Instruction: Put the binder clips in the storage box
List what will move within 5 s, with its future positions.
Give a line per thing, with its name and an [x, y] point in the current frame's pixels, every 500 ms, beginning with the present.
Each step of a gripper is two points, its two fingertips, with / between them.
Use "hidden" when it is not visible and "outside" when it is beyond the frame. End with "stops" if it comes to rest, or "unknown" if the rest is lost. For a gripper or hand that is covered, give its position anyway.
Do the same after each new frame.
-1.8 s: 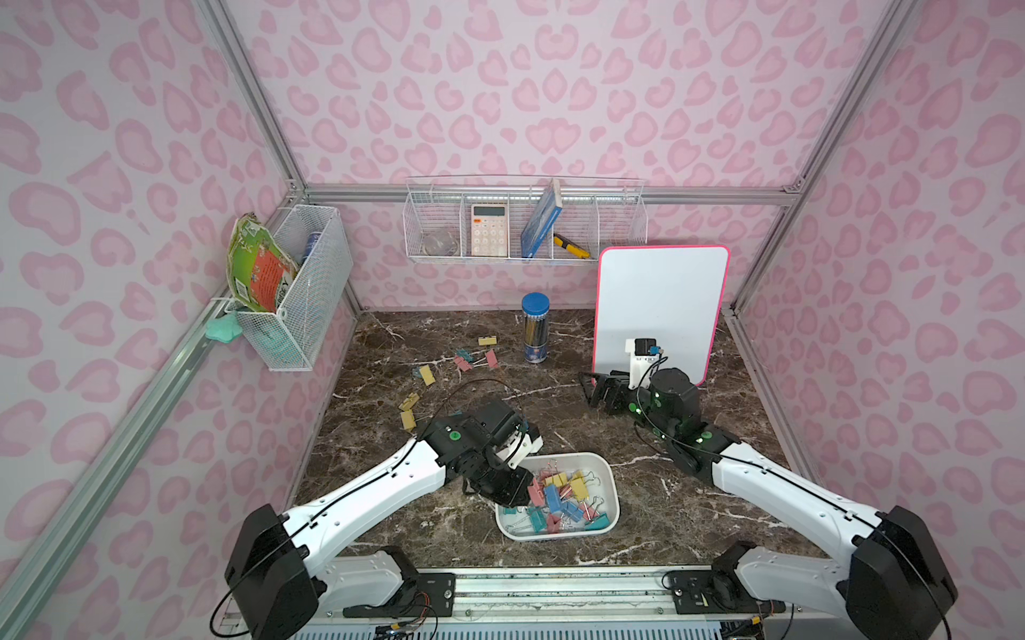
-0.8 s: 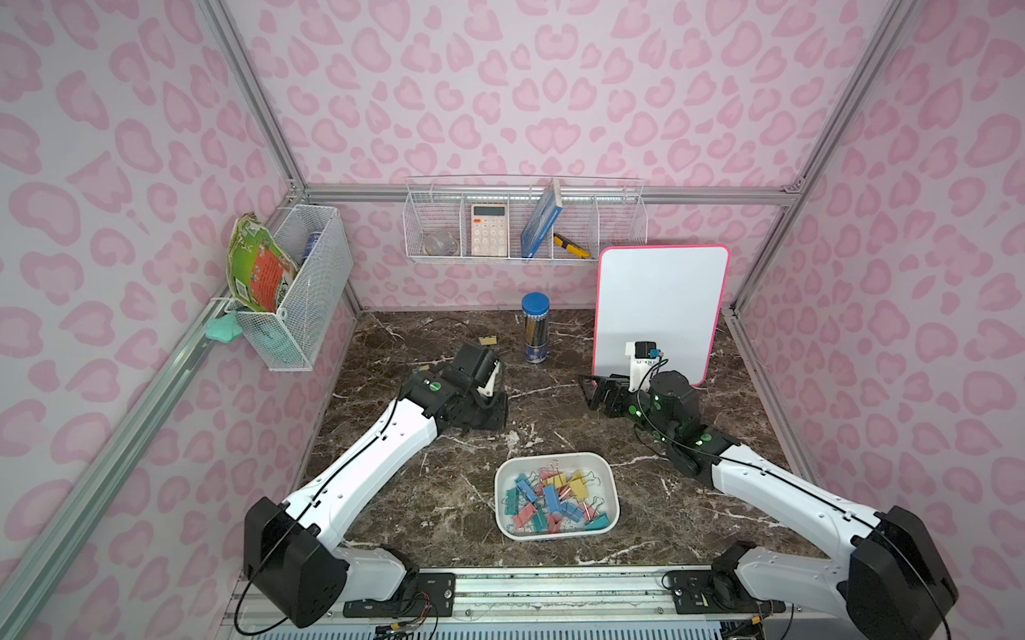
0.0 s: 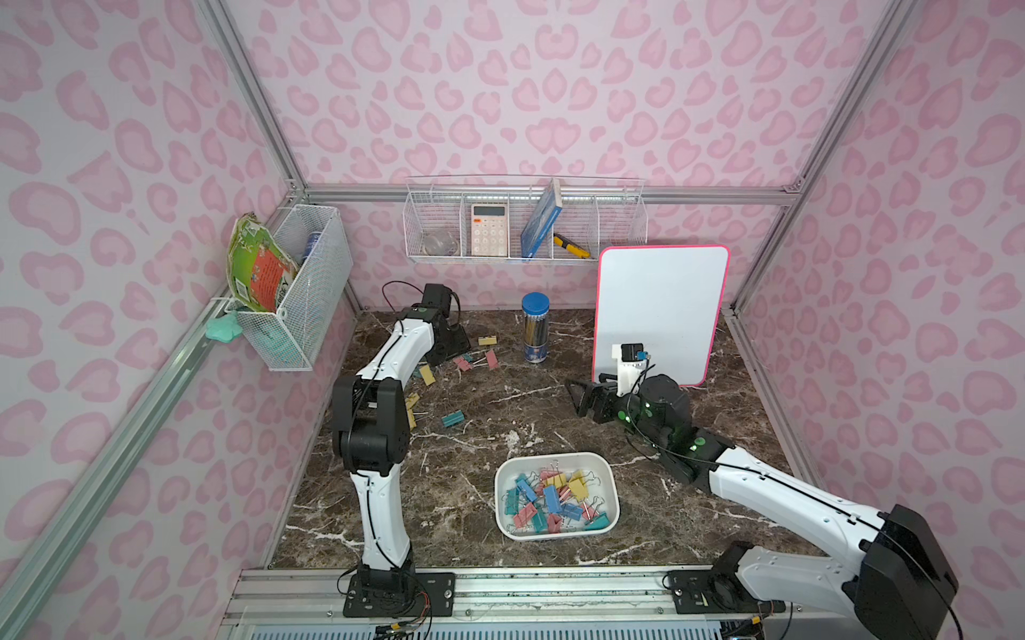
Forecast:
pink binder clip: [461, 363] [464, 363] [468, 365] [468, 361] [489, 360] [507, 403] [521, 457] [533, 500] stops
robot's left gripper: [445, 358]/[466, 348] [457, 360]/[473, 352] [466, 361]/[473, 358] [463, 358]/[471, 354] [480, 348]/[488, 344] [534, 432]/[543, 433] [532, 491]/[542, 494] [532, 472]/[554, 478] [470, 381]/[493, 374] [465, 346]/[485, 338] [485, 359]/[502, 354]
robot's right gripper: [566, 381]/[598, 377] [566, 380]/[599, 376] [567, 380]/[599, 376] [567, 383]/[600, 379] [566, 381]/[598, 379] [576, 371]/[606, 372] [579, 368]/[609, 370] stops

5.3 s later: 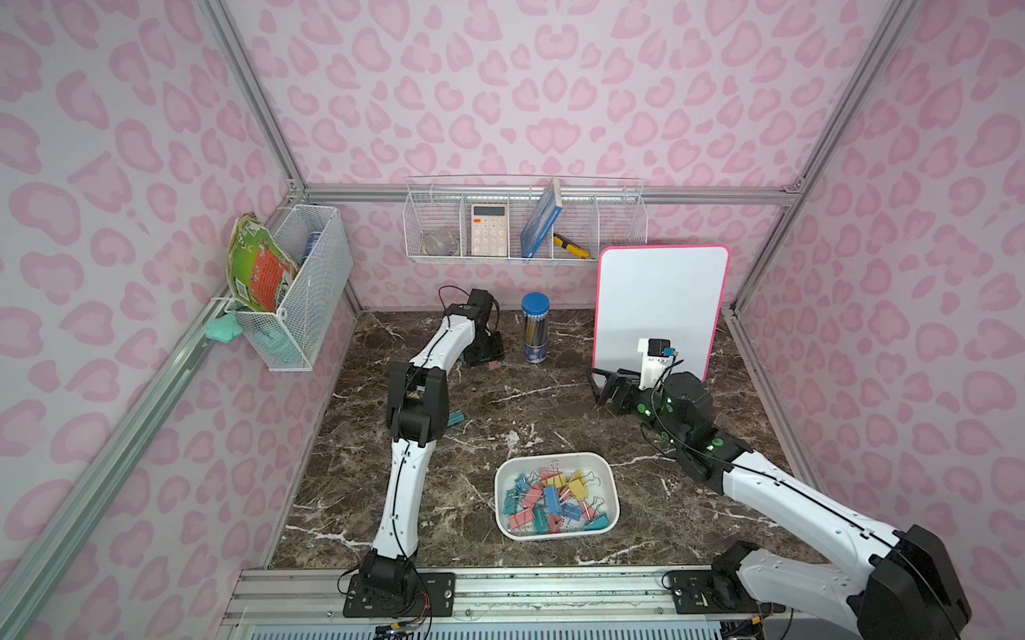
robot's left gripper: [486, 364]/[502, 359] [492, 359]/[500, 358] [493, 359]/[502, 358] [488, 375]/[493, 375] [482, 365]/[494, 364] [483, 377]/[495, 376] stops

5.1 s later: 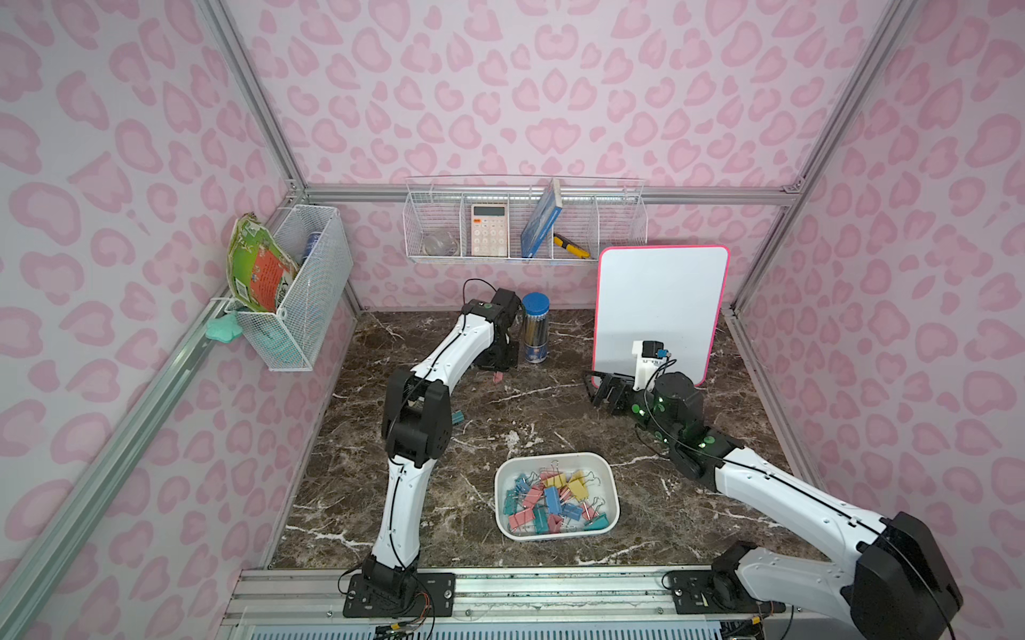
pink binder clip: [497, 376] [514, 395] hidden hidden hidden [505, 400] [522, 414] hidden [580, 510] stops
robot's left gripper: [498, 370]/[504, 370] [508, 389]/[514, 388] [470, 376]/[488, 370] [438, 379]/[476, 370] [440, 380]/[477, 371] [438, 379]/[476, 370] [433, 380]/[475, 369] [438, 382]/[474, 368] [436, 391]/[468, 374] [430, 422]/[457, 405] [444, 430]/[471, 414]
robot's right gripper: [582, 372]/[611, 376] [581, 374]/[610, 377] [509, 383]/[542, 371] [495, 398]/[520, 384] [506, 397]/[516, 391] [509, 398]/[516, 393] [523, 398]/[531, 393] [561, 486]/[570, 481] [571, 493]/[596, 484] [563, 435]/[589, 432] [555, 438]/[581, 435]

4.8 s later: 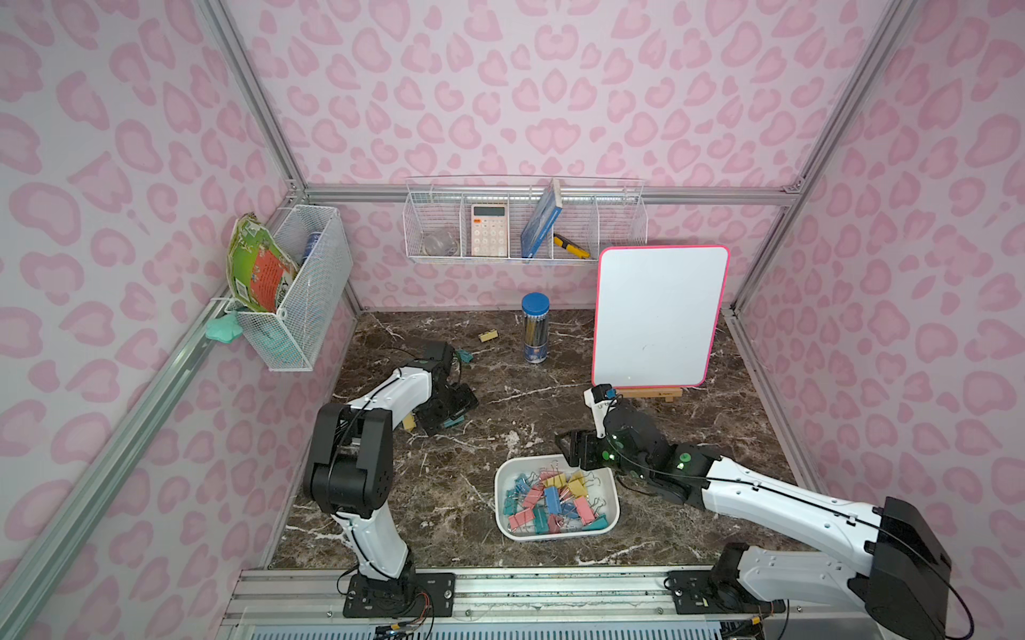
teal binder clip: [453, 419] [453, 419] hidden hidden hidden hidden [511, 504] stops
robot's left gripper: [443, 429]/[472, 409] [442, 432]/[465, 421] [449, 423]/[467, 414] [501, 430]/[521, 428] [540, 509]/[559, 521] [526, 508]/[555, 527] [484, 404]/[521, 406] [449, 358]/[479, 349] [456, 357]/[469, 347] [457, 356]/[464, 350] [467, 350]/[467, 350]
robot's right gripper: [556, 439]/[581, 435] [554, 438]/[579, 435] [558, 434]/[585, 433] [589, 415]/[620, 420] [596, 403]/[626, 412] [598, 404]/[627, 414] [579, 406]/[606, 407] [565, 411]/[593, 409] stops

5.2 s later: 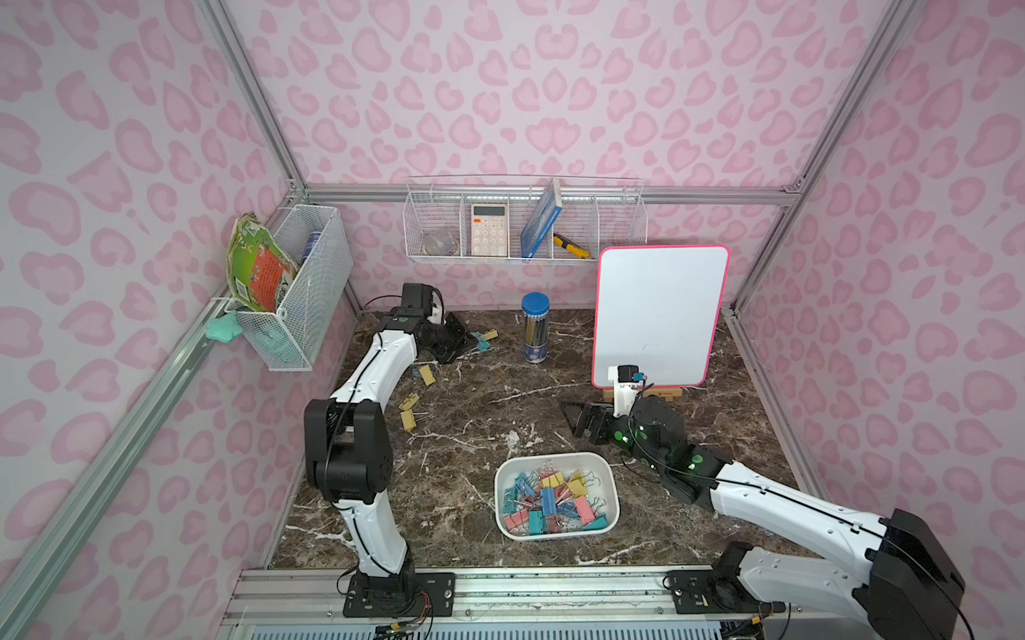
teal binder clip: [482, 344] [528, 426] [532, 496] [523, 522] stops
robot's left gripper: [478, 342]/[478, 341] [535, 415]/[535, 415] [525, 501]/[526, 502] [524, 521]/[525, 522] [508, 486]/[518, 491] [478, 380]/[487, 377] [477, 338]/[485, 334] [484, 342]/[496, 329] [489, 337]/[496, 324] [493, 331]/[494, 330] [490, 321]/[490, 321]
robot's right gripper: [561, 403]/[590, 404] [576, 386]/[603, 392] [580, 385]/[607, 390] [582, 386]/[609, 391] [582, 385]/[609, 391] [585, 384]/[613, 389] stops

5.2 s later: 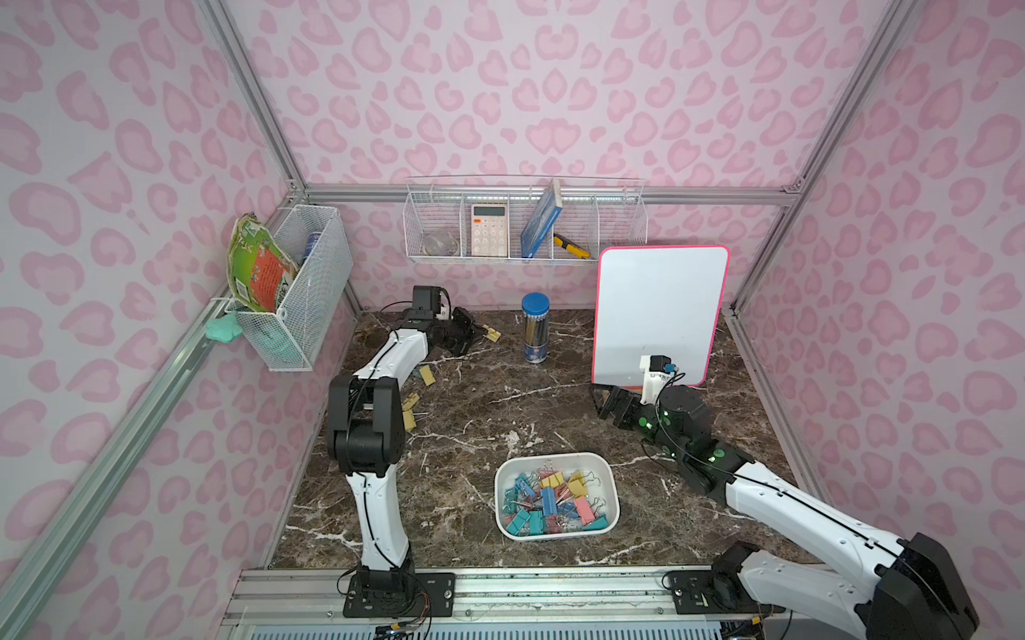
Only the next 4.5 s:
yellow binder clip: [492, 334] [536, 377] [583, 465] [597, 498] stops
yellow binder clip: [426, 374] hidden [426, 374] [426, 374] [426, 374] hidden [426, 374] [435, 371] [445, 366] [456, 361]
robot's left gripper: [488, 331]/[488, 331] [528, 374]/[529, 373] [586, 482]/[587, 483] [590, 487]/[596, 493] [519, 398]/[549, 403] [432, 374]/[453, 358] [419, 374]/[442, 364] [418, 376]/[434, 368] [426, 373]/[435, 369] [443, 360]/[451, 354]
robot's right gripper: [590, 386]/[617, 393] [589, 383]/[617, 390] [611, 374]/[637, 384] [617, 378]/[644, 389] [615, 377]/[641, 387] stops

